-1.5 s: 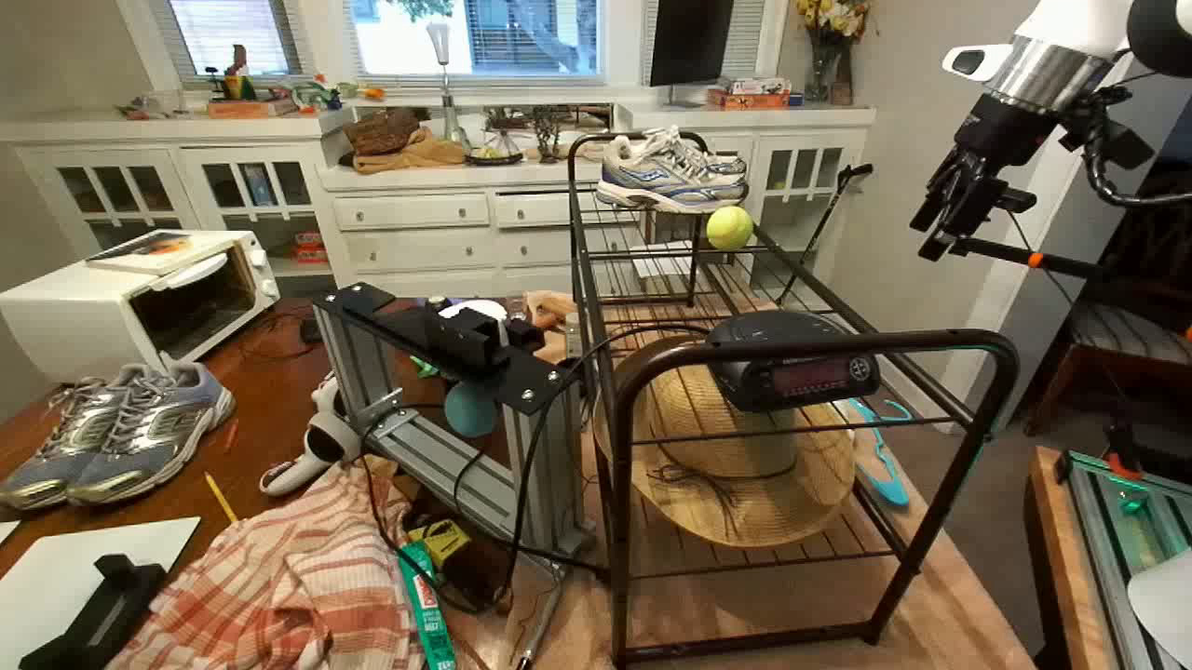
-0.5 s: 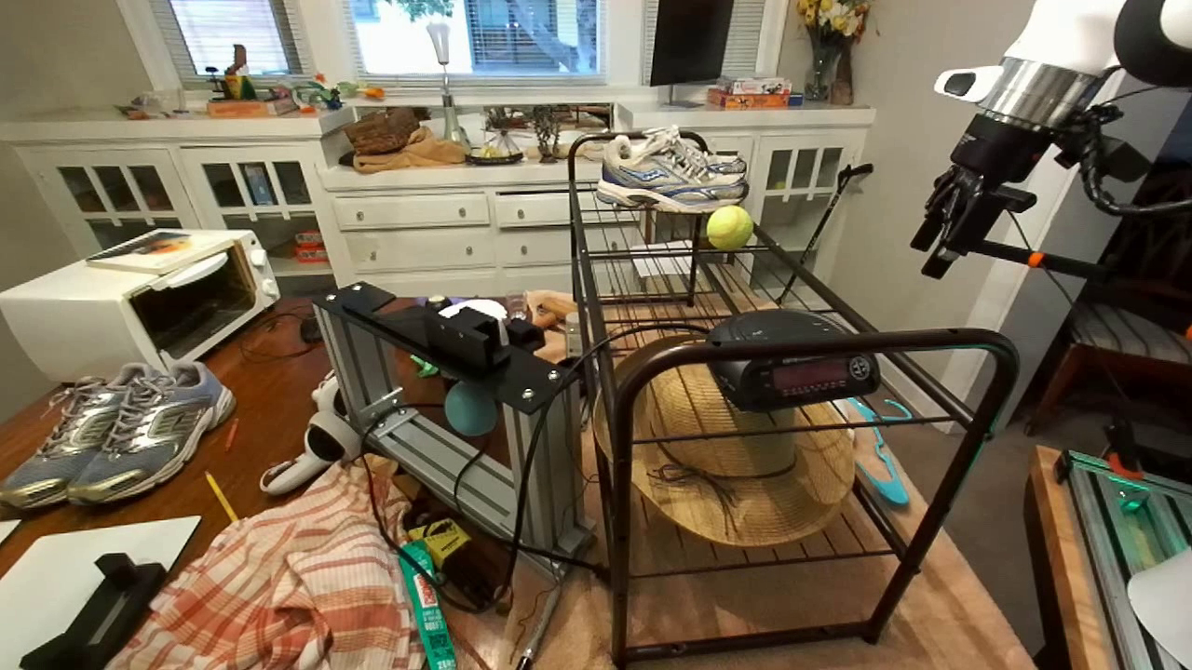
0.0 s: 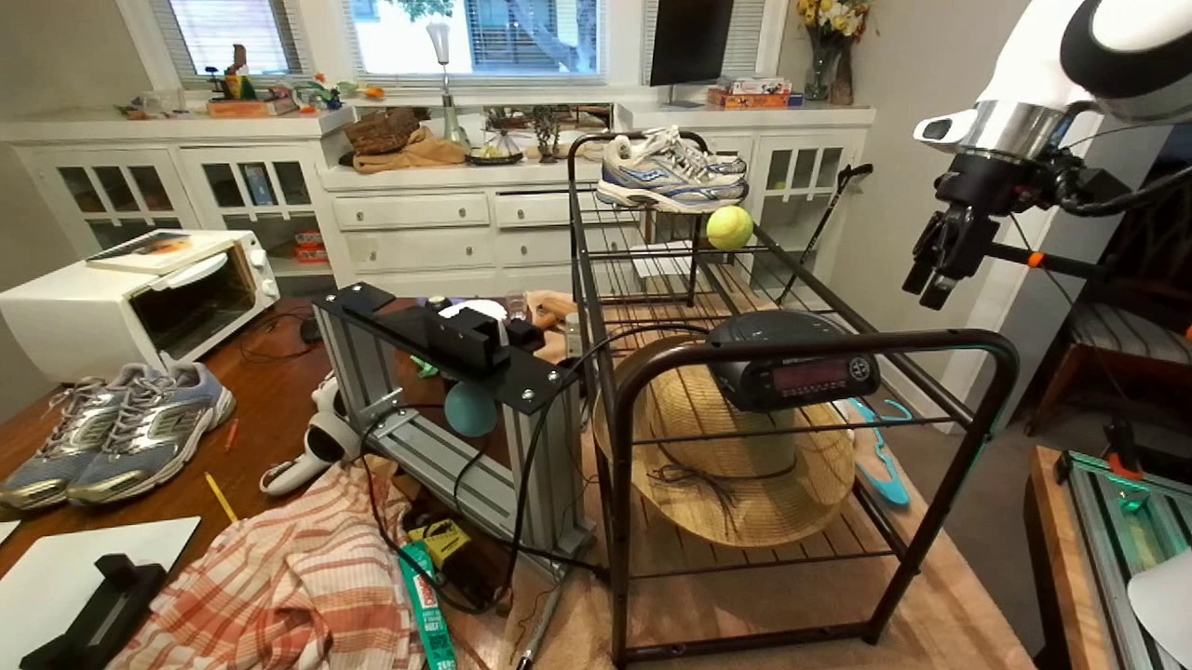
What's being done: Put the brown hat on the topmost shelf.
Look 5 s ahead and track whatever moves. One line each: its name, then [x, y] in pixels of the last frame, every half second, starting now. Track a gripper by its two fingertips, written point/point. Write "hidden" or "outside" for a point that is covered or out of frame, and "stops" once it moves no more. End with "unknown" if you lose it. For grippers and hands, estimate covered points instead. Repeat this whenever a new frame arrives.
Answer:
gripper: [910, 293]/[929, 309] [897, 337]/[918, 348] [873, 346]/[893, 348] [867, 349]/[885, 347] [824, 355]/[840, 345] [810, 362]/[822, 354] [807, 383]/[822, 375] [804, 387]/[821, 379] [792, 391]/[808, 385] [781, 391]/[796, 386] [776, 397]/[784, 396]

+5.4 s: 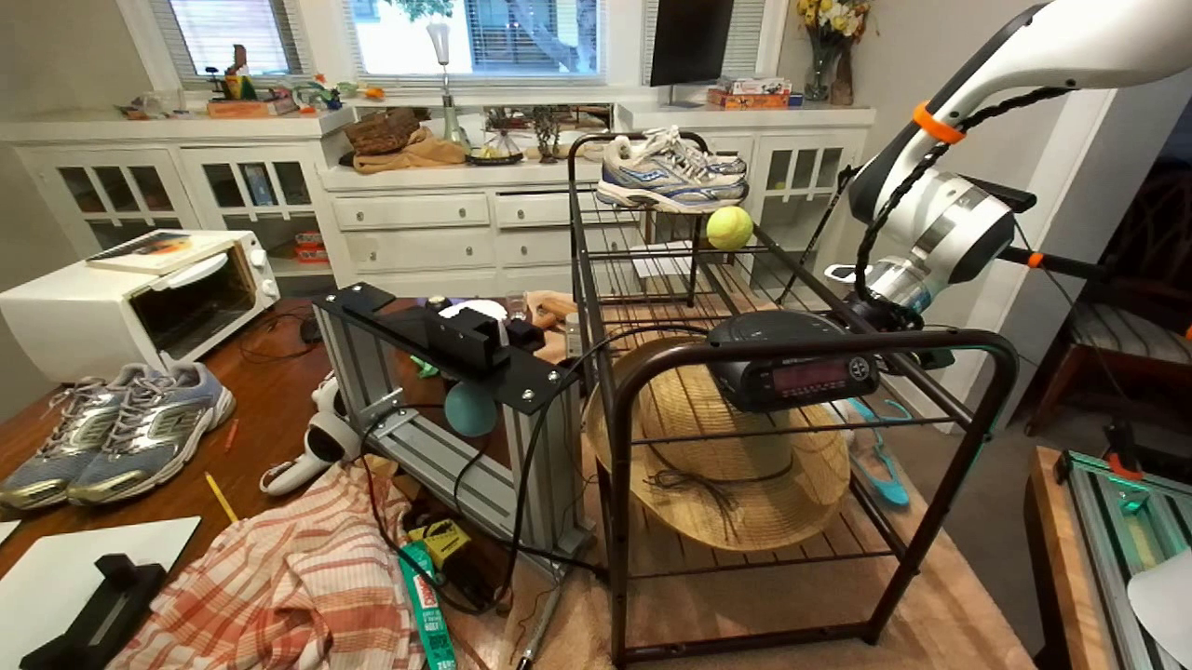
brown straw hat: [719, 445] [727, 403] [733, 361] [732, 322] [744, 293] [760, 268] [778, 251] [796, 233] [814, 186] [832, 130] [828, 101]
gripper: [779, 402]/[779, 402] [782, 378]/[782, 378] [801, 336]/[800, 336] [809, 313]/[809, 313] [815, 279]/[814, 278] [821, 247]/[819, 247] [823, 204]/[822, 203] [820, 174]/[819, 174] [818, 124]/[817, 124] [848, 43]/[847, 43] outside

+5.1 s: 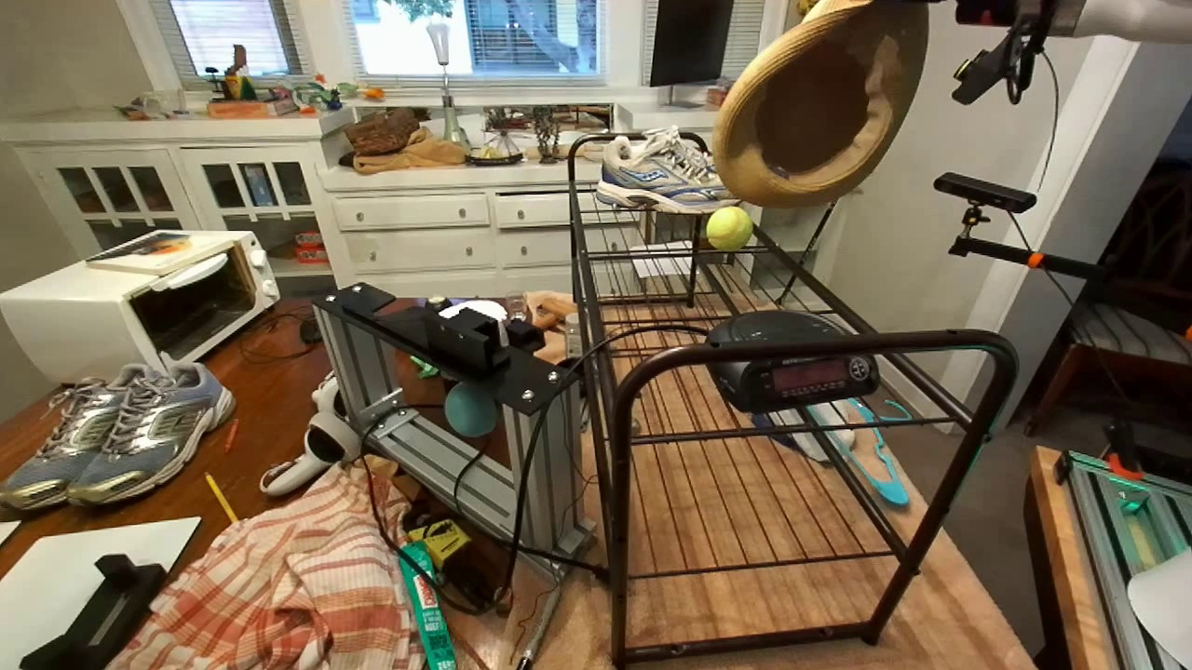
brown straw hat: [821, 97] [797, 95] [767, 95] [764, 93] [764, 94] [771, 100] [772, 114] [762, 149] [744, 177] [740, 197] [742, 215]
gripper: outside outside outside outside outside outside [817, 11]/[817, 12] [792, 75]/[791, 76] [749, 163]/[748, 164] [732, 222]/[731, 223] [739, 265]/[739, 266]

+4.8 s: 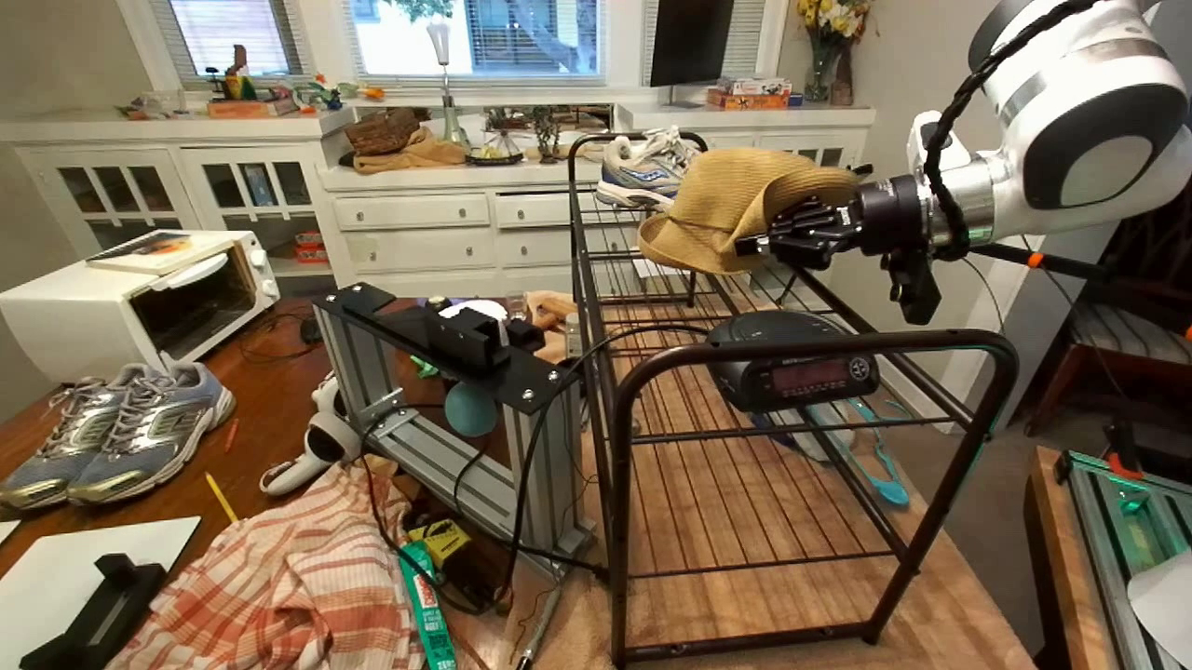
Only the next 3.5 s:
gripper: [735, 248]/[735, 250] [738, 282]/[740, 291] [742, 283]/[758, 320] [762, 247]/[769, 291] [798, 260]/[807, 299] [889, 205]/[911, 239] [910, 154]/[937, 187] [911, 134]/[931, 166]

